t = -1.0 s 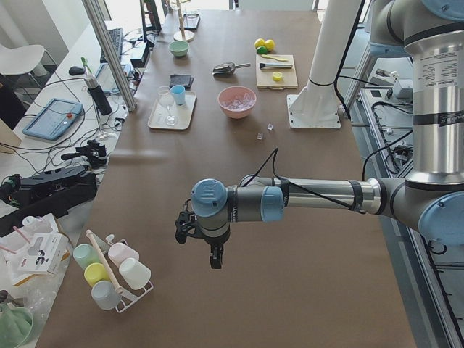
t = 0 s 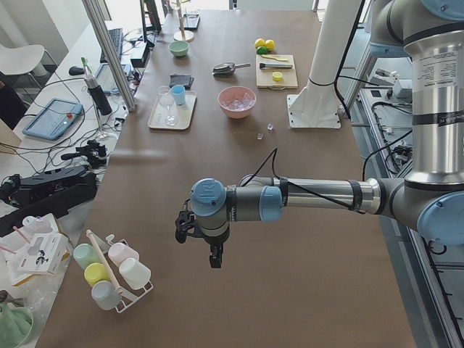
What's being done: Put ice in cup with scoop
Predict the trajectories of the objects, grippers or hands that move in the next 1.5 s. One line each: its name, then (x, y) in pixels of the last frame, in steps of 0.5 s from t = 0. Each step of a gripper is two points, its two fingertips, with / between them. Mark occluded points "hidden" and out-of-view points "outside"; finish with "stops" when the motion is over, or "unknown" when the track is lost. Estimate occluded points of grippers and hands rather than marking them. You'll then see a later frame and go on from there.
robot's left gripper: (218, 262)/(221, 235) (219, 262)/(221, 235) (223, 264)/(224, 236) (227, 268)/(227, 240)

